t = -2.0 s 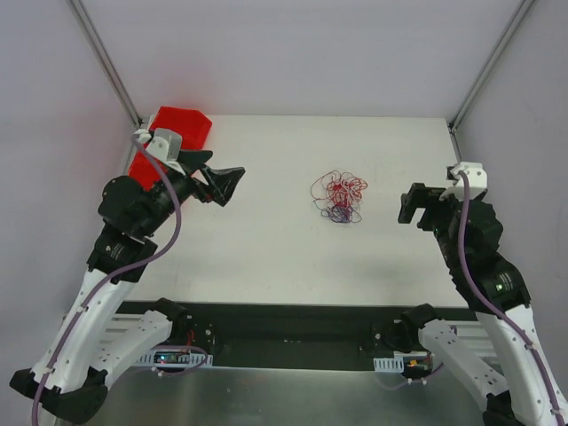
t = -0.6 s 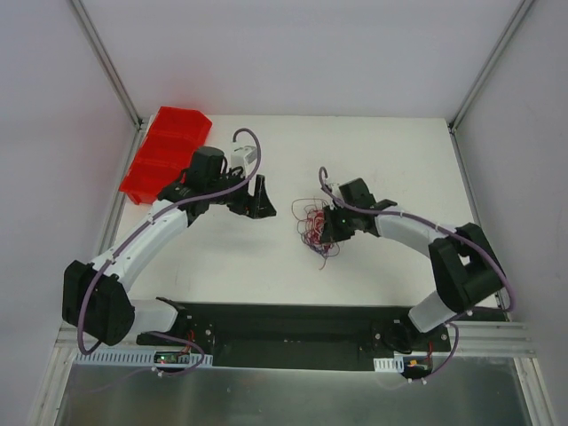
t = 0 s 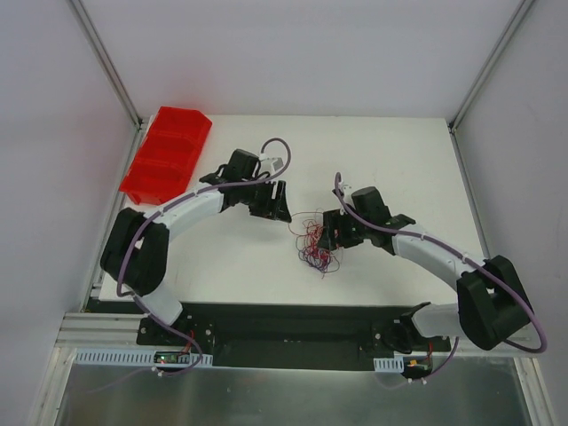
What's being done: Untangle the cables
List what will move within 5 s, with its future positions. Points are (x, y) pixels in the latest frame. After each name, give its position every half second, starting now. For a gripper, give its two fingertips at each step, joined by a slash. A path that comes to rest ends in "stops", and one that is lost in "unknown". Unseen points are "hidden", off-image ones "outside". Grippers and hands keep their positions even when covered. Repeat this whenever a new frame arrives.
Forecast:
red cable: (310, 233) (309, 232) (309, 230) (303, 206) (247, 184) (201, 202) (282, 221) (275, 224) (269, 231) stops
red cable: (317, 244) (317, 244) (318, 243) (335, 229) (367, 223) stops
red cable: (321, 240) (321, 239) (321, 239) (340, 227) (375, 223) stops
purple cable: (316, 258) (316, 257) (317, 257) (334, 247) (360, 237) stops
robot's left gripper: (278, 217)/(291, 219) (287, 206)/(302, 214) (300, 217)/(301, 217) (283, 186)/(284, 186) (202, 145)/(204, 145) (201, 144)/(203, 144) (246, 194)/(247, 194) (259, 197)/(260, 197) (273, 211)/(280, 214) (248, 221)/(280, 220) (249, 241)/(268, 226)
robot's right gripper: (318, 244)/(334, 240) (316, 242)/(331, 239) (321, 240)/(338, 239) (349, 234)/(353, 235) (378, 231)/(392, 238) (375, 229)/(393, 238) (371, 228)/(390, 236) (370, 227)/(388, 235) stops

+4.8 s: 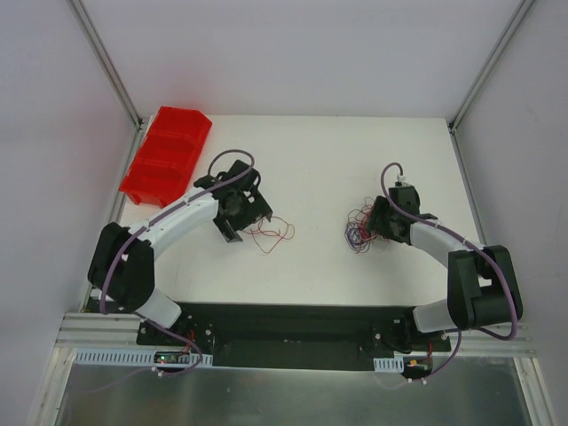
red cable: (269, 232) (270, 230) (271, 229) (242, 211) (206, 187) (176, 177) (158, 178) (156, 183) (154, 187) stops
robot's left gripper: (242, 239)/(269, 221) (258, 236)/(270, 225) (257, 237)/(262, 232) (245, 230)/(246, 230) (199, 189)/(200, 188) (162, 167)/(164, 166) (163, 184)/(164, 184) (148, 190)/(149, 190) (141, 193)/(159, 187) (139, 191)/(156, 181) (170, 201)/(179, 197)

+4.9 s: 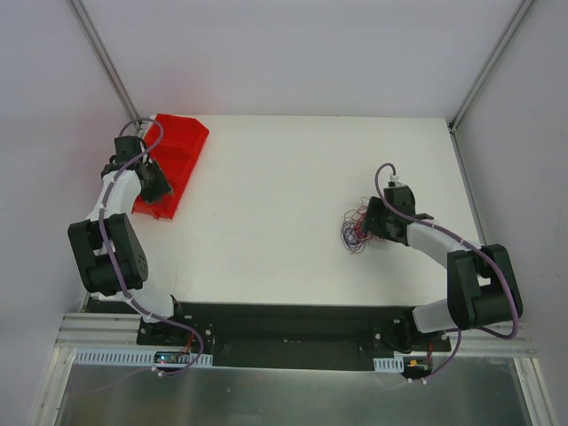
red cable: (361, 224) (361, 224) (360, 224) (360, 224) (360, 224) (360, 224) (360, 224) (360, 224) (359, 224) (356, 224) (349, 226)
red cable: (367, 226) (367, 226) (367, 226) (367, 226) (367, 226) (367, 226) (367, 226) (367, 226) (366, 227) (362, 228) (355, 229)
robot's left gripper: (163, 198)/(172, 193) (171, 205)/(182, 204) (170, 206)/(178, 208) (163, 204)/(173, 207) (162, 202)/(169, 203) (163, 202)/(171, 203) (162, 201)/(167, 202) (163, 197)/(164, 197) (145, 193)/(153, 192) (150, 178)/(169, 175) (181, 182)/(193, 179)

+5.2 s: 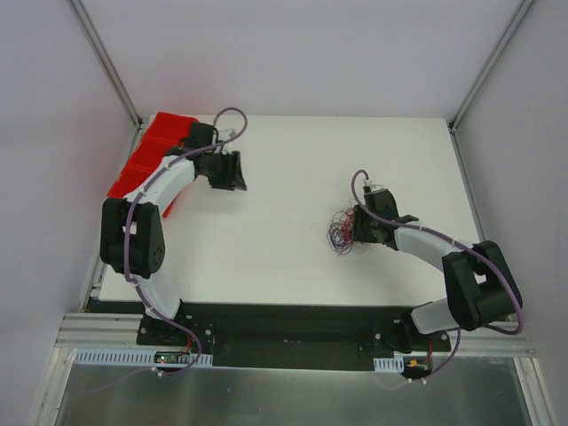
red cable: (346, 226) (307, 238) (310, 239) (309, 239) (307, 240) (307, 239) (297, 209) (290, 181) (268, 165) (243, 149) (221, 163)
red cable: (352, 230) (314, 238) (315, 239) (314, 239) (313, 240) (313, 239) (327, 235) (339, 232) (343, 236) (348, 241) (353, 242)
purple cable: (339, 238) (301, 254) (303, 255) (302, 255) (301, 255) (301, 255) (307, 257) (313, 259) stops
robot's left gripper: (235, 188)/(245, 187) (296, 227)/(303, 228) (296, 229)/(304, 229) (302, 219)/(311, 221) (307, 216)/(316, 217) (302, 220)/(303, 220) (275, 170)/(276, 171) (277, 150)/(278, 151) (276, 146)/(277, 146) (237, 126)/(239, 127) (211, 140)/(213, 140)
robot's right gripper: (351, 235)/(361, 236) (316, 245)/(320, 244) (317, 245)/(323, 243) (316, 245)/(322, 243) (314, 246)/(319, 244) (320, 243)/(329, 241) (360, 238)/(381, 244) (355, 227)/(379, 229) (297, 232)/(317, 219) (309, 220)/(327, 219) (346, 218)/(366, 220)

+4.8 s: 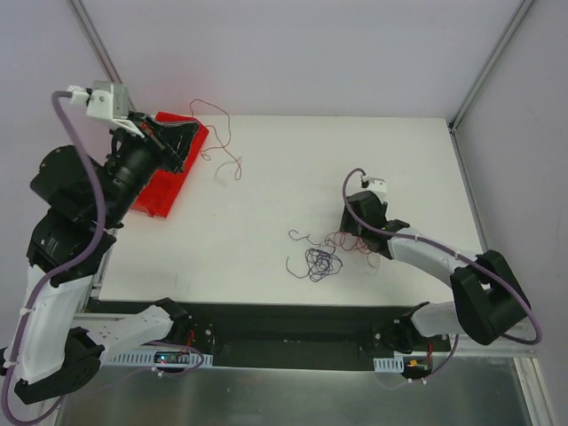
red cable: (218, 142) (226, 205) (227, 247) (226, 263) (228, 261) (222, 259) (215, 259) (208, 228) (171, 187) (150, 181) (147, 186)
robot's left gripper: (198, 121)/(200, 121) (226, 187)/(227, 187) (238, 220)/(239, 221) (221, 232)/(250, 230) (227, 261)/(249, 241) (235, 265)/(248, 252) (228, 258)/(229, 257) (223, 229)/(224, 229) (176, 176)/(177, 175) (159, 154)/(160, 153) (148, 173)/(148, 172)

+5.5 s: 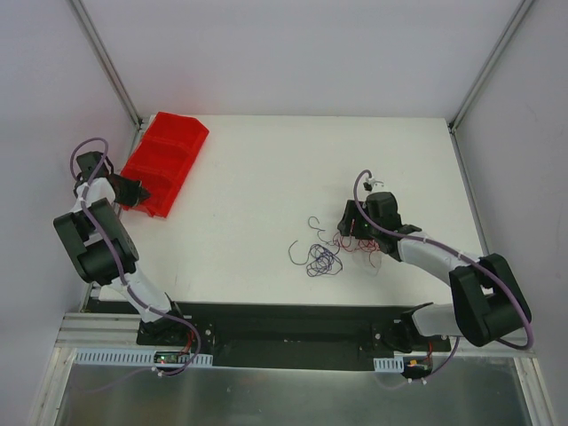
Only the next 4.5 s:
robot's left gripper: (149, 195)/(149, 194) (136, 193)/(143, 176) (133, 176)/(151, 156) (137, 170)/(153, 159) (143, 168)/(144, 167) (144, 197)/(144, 196) (136, 192)/(148, 180) (142, 181)/(159, 167) (281, 205)/(296, 206) (287, 213)/(300, 214)
robot's right gripper: (338, 226)/(356, 228) (337, 227)/(355, 229) (337, 227)/(355, 229) (339, 225)/(357, 228) (340, 225)/(357, 228) (340, 225)/(357, 228) (340, 225)/(357, 228) (340, 224)/(358, 227) (345, 230)/(368, 232) (339, 246)/(355, 246)

